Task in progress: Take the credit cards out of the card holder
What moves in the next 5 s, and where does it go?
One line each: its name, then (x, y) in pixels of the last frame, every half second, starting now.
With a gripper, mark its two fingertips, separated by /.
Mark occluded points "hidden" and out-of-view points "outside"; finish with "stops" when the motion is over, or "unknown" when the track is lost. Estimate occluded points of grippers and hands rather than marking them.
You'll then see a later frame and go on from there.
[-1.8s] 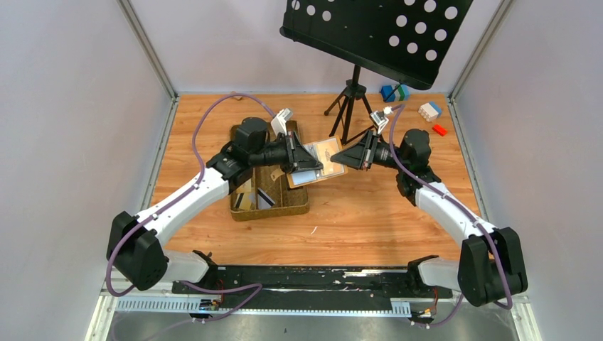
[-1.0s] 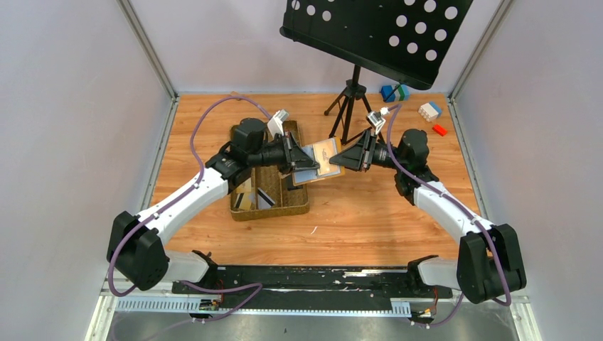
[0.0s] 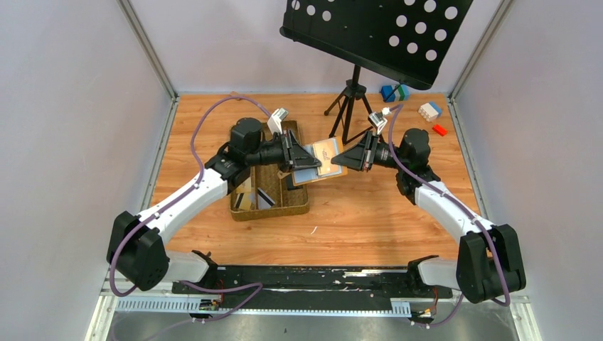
tan card holder with blue sleeves: (318, 161) (317, 161) (318, 161) (317, 161) (317, 160) (318, 160) (319, 159) (319, 159) (322, 158) (328, 161) (332, 166)
gold credit card with lettering: (326, 157) (326, 157) (325, 158) (322, 158) (322, 157) (321, 157) (321, 157) (321, 157) (317, 157) (277, 159) (249, 177)
robot's left gripper: (319, 164)/(320, 162) (320, 163)/(320, 163) (317, 162)/(317, 162) (314, 163)/(314, 163) (315, 160)/(315, 160) (314, 162)/(314, 162) (314, 160)/(314, 160) (316, 161)/(317, 160) (314, 159)/(314, 159) (277, 162)/(277, 162) (240, 181)/(240, 181)
robot's right gripper: (331, 160)/(331, 160) (331, 159)/(331, 161) (332, 161)/(332, 161) (332, 161)/(332, 161) (332, 160)/(332, 161) (335, 160)/(335, 160) (335, 159)/(335, 159) (334, 159)/(334, 159) (338, 157)/(338, 157) (342, 160)/(342, 160) (344, 164)/(344, 165)

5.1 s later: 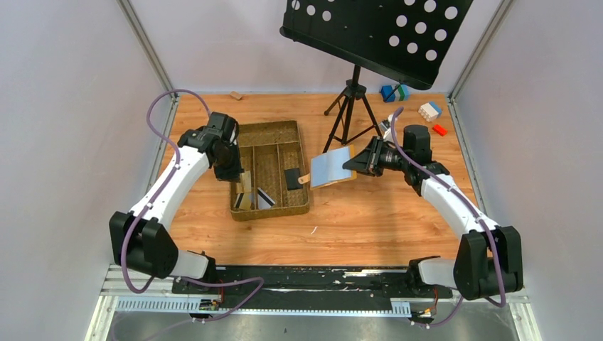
tan card holder with blue sleeves: (333, 167) (335, 167) (336, 166) (336, 164) (335, 163) (333, 164) (328, 166) (324, 162) (321, 159) (317, 157) (313, 162)
robot's left gripper: (239, 181)/(239, 181) (242, 183)/(242, 183) (248, 184)/(248, 184) (242, 186)/(246, 186) (234, 177)/(242, 176) (253, 185)/(275, 178) (283, 184)/(301, 174) (291, 177)/(305, 167) (298, 176)/(307, 165) (304, 166)/(307, 160) (308, 166)/(308, 166)
robot's right gripper: (344, 165)/(345, 165) (346, 165)/(347, 165) (347, 164)/(347, 165) (347, 163)/(347, 163) (347, 161)/(347, 162) (343, 162)/(344, 162) (338, 167)/(339, 167) (336, 162)/(337, 162) (336, 155)/(336, 155) (333, 158)/(333, 158) (321, 161)/(321, 161)

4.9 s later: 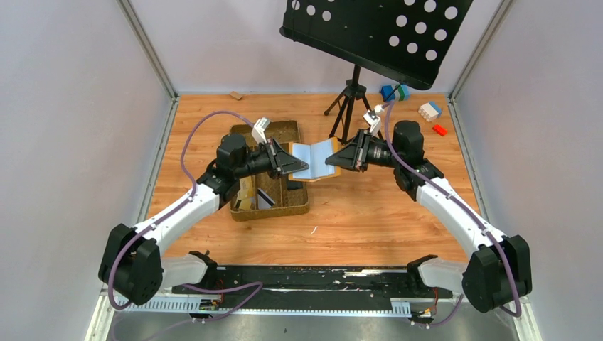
tan card holder with blue sleeves: (314, 160) (309, 169) (312, 170) (320, 170) (325, 170) (327, 170) (329, 167) (329, 168) (329, 165) stops
robot's left gripper: (308, 166)/(308, 166) (309, 175)/(310, 174) (310, 174)/(310, 174) (313, 173)/(313, 173) (317, 174)/(317, 174) (319, 173)/(319, 173) (320, 171)/(320, 171) (312, 172)/(315, 168) (312, 166)/(315, 160) (314, 163)/(315, 159) (316, 161)/(316, 159)
robot's right gripper: (325, 161)/(326, 161) (314, 166)/(318, 169) (320, 166)/(325, 169) (318, 168)/(327, 173) (315, 168)/(325, 174) (319, 169)/(326, 173) (330, 167)/(331, 168) (332, 170)/(332, 170) (331, 166)/(331, 166) stops

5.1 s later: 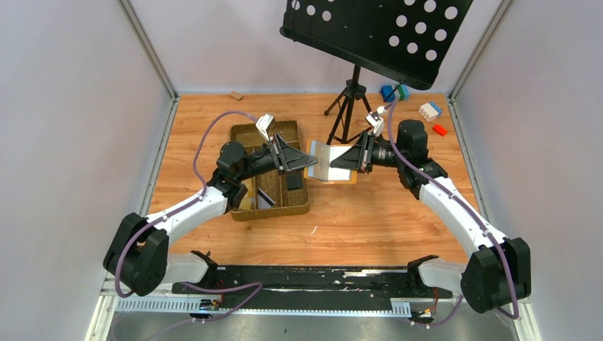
gold credit card with black stripe: (320, 162) (323, 161) (326, 160) (330, 159) (334, 161) (335, 176) (333, 172) (332, 169) (332, 167) (333, 166) (332, 160)
robot's left gripper: (317, 161)/(317, 159) (319, 160)/(320, 158) (323, 159)/(323, 157) (325, 158)/(325, 156) (326, 159)/(326, 159) (317, 170)/(317, 170) (310, 164)/(310, 164) (308, 159)/(308, 159) (298, 163)/(301, 160) (299, 162)/(306, 161) (318, 166)/(322, 164)

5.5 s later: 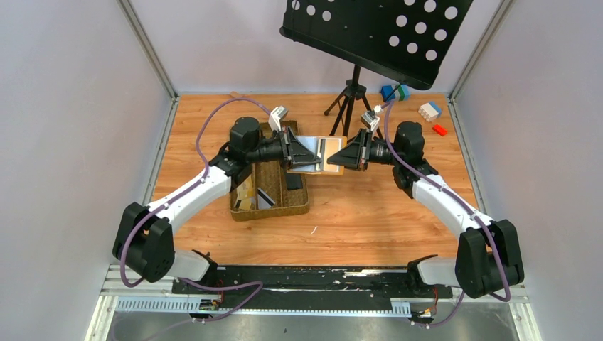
tan card holder with blue sleeves: (317, 155) (318, 156) (318, 156) (321, 156) (331, 164) (336, 167) (337, 168) (337, 168) (339, 166) (337, 165) (324, 158)
gold credit card with black stripe: (330, 154) (324, 155) (320, 154) (310, 154) (289, 163) (251, 171) (245, 179) stops
robot's left gripper: (321, 160)/(321, 160) (314, 159)/(314, 159) (310, 157)/(310, 157) (302, 156)/(302, 156) (282, 166)/(282, 166) (247, 170)/(247, 170) (239, 177)/(239, 177) (238, 177)/(238, 177) (234, 178)/(239, 178) (245, 169)/(256, 167) (297, 165)/(307, 157)
robot's right gripper: (327, 161)/(327, 161) (327, 159)/(327, 160) (328, 159)/(328, 159) (330, 160)/(330, 160) (337, 166)/(337, 166) (341, 170)/(341, 170) (342, 169)/(343, 169) (343, 169)/(343, 169) (344, 169)/(344, 169) (342, 169)/(342, 169) (331, 161)/(331, 161)

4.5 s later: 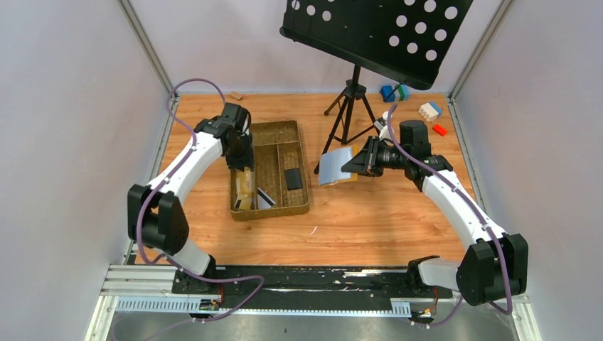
tan card holder with blue sleeves: (337, 166) (324, 158) (323, 157) (331, 164) (343, 176) (353, 196) stops
robot's left gripper: (244, 170)/(254, 169) (293, 166)/(304, 158) (308, 158)/(308, 157) (321, 163)/(321, 163) (339, 173)/(340, 172) (318, 185)/(332, 181) (298, 183)/(313, 178) (290, 187)/(304, 183) (267, 184)/(291, 180) (208, 179)/(237, 174) (189, 189)/(217, 182)
robot's right gripper: (343, 169)/(343, 169) (331, 162)/(331, 162) (330, 160)/(330, 160) (333, 169)/(333, 169) (343, 180)/(343, 180) (364, 200)/(366, 200) (347, 200)/(359, 200) (337, 206)/(357, 208) (342, 194)/(362, 194) (367, 170)/(393, 174) (384, 163)/(411, 168)

